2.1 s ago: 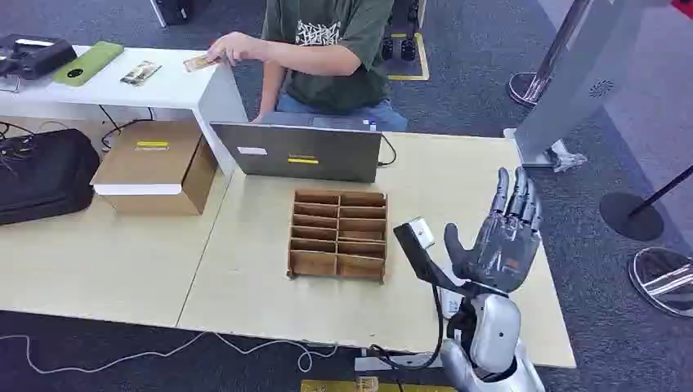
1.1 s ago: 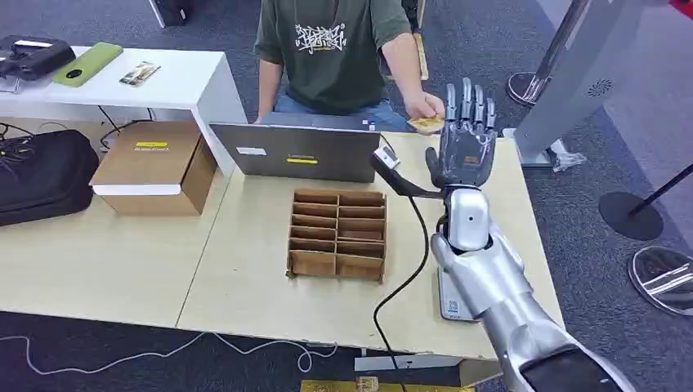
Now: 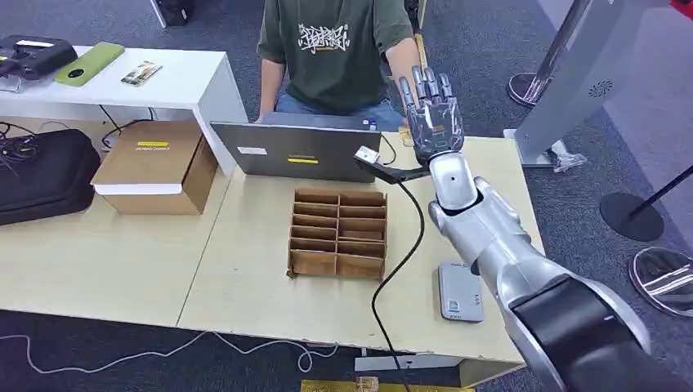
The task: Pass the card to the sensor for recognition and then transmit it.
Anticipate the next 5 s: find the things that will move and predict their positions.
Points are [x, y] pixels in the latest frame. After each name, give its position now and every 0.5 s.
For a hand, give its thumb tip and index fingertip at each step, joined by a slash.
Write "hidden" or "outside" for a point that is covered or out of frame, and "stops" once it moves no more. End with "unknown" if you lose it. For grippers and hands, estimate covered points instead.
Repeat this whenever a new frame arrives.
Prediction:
yellow printed card: [415, 135] [415, 131] hidden hidden [430, 145] [451, 184] [471, 222] [485, 253] [488, 279] [476, 282] [460, 282]
robot hand: [413, 126]/[403, 78] [413, 123]/[405, 90] [412, 120]/[408, 106] [414, 126]/[412, 114] [428, 149]/[432, 138] [449, 189]/[454, 177] [469, 227]/[474, 214] [483, 258]/[490, 244] [488, 284]/[495, 269] [479, 287]/[487, 273] [469, 286]/[477, 274]
human hand on the right: [410, 121]/[423, 127] [408, 116]/[422, 124] [404, 120]/[416, 131] [398, 133]/[406, 143] [391, 132]/[399, 141] stops

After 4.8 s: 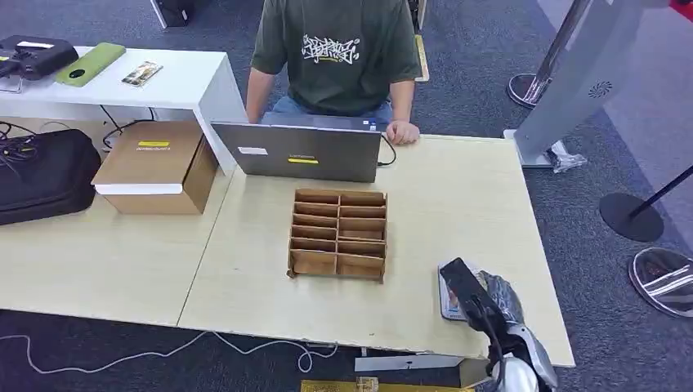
yellow printed card: [461, 280] [459, 285] [456, 284] [461, 274] [490, 231] [520, 187] hidden hidden hidden hidden hidden
robot hand: [470, 286]/[479, 274] [468, 286]/[475, 274] [461, 282]/[464, 269] [463, 273]/[467, 260] [490, 234]/[497, 220] [517, 195]/[527, 181] [495, 176]/[504, 164] [453, 156]/[457, 143] [418, 126]/[419, 111] [415, 118]/[417, 104] [414, 117]/[415, 103]
human hand on the right: [389, 133]/[396, 141] [388, 134]/[395, 142] [386, 135]/[393, 143] [386, 134]/[394, 142] [390, 127]/[398, 136] [394, 120]/[401, 131] [403, 108]/[410, 121] [404, 107]/[414, 118] [396, 113]/[412, 122] [403, 110]/[418, 120] [406, 108]/[419, 118]

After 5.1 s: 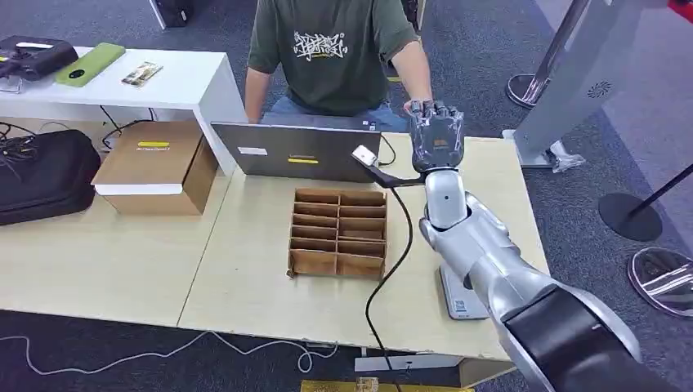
robot hand: [414, 117]/[415, 103] [427, 124]/[434, 82] [432, 139]/[445, 75] [405, 182]/[422, 119] [465, 187]/[534, 147] [476, 209]/[532, 151] [452, 240]/[495, 183] [427, 264]/[466, 205] [402, 288]/[436, 226] [378, 312]/[407, 248] [366, 297]/[385, 235]
human hand on the right: [406, 108]/[419, 118] [297, 86]/[299, 89] [236, 75]/[232, 77] [372, 111]/[379, 131] [404, 135]/[413, 145] stops

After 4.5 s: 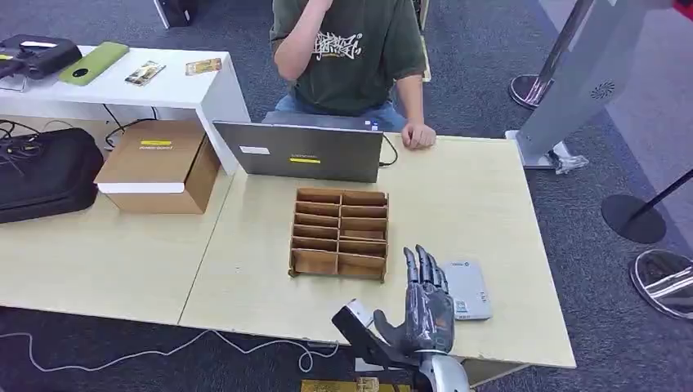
robot hand: [378, 312]/[407, 248] [366, 297]/[385, 235] [354, 283]/[364, 221] [349, 275]/[352, 214] [356, 277]/[356, 216] [362, 279]/[360, 218] [368, 280]/[364, 219] [373, 280]/[370, 220] [376, 279]/[374, 220] [375, 278]/[372, 218] [374, 269]/[370, 232]

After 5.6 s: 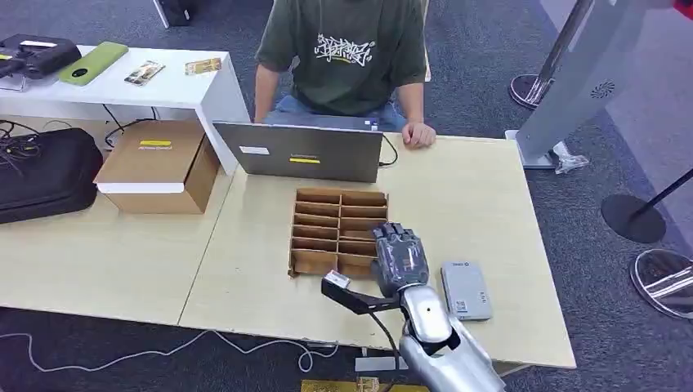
brown patterned card: [361, 241] [361, 241] [361, 241] [371, 252] [367, 250] [362, 247] [361, 250] [361, 250] [361, 250] [361, 250] hidden
robot hand: [375, 264]/[376, 230] [376, 274]/[377, 215] [378, 267]/[380, 222] [380, 257]/[379, 241] [381, 249]/[380, 234] [381, 240]/[380, 227] [394, 245]/[396, 226] [383, 267]/[405, 213] [363, 288]/[386, 226] [346, 285]/[363, 222] [312, 285]/[319, 221]
human hand on the left: outside [338, 104]/[331, 114] [335, 101]/[328, 105] outside outside outside outside outside outside outside [324, 97]/[322, 106]

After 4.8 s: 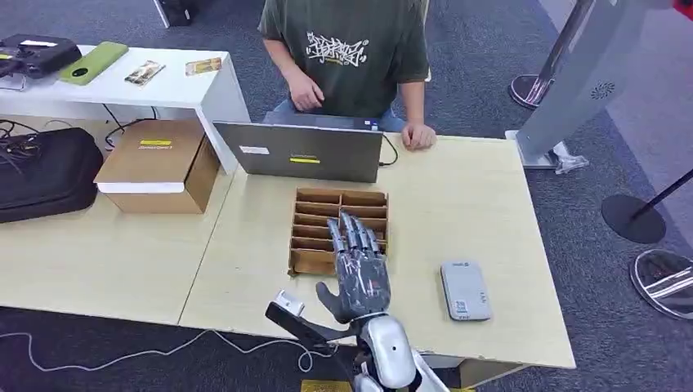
robot hand: [321, 284]/[330, 220] [300, 287]/[302, 224] [291, 289]/[285, 225] [288, 289]/[277, 225] [285, 290]/[268, 225] [298, 283]/[287, 219] [315, 274]/[312, 212] [322, 276]/[322, 215] [328, 279]/[332, 218] [311, 284]/[310, 222] [289, 289]/[281, 227]

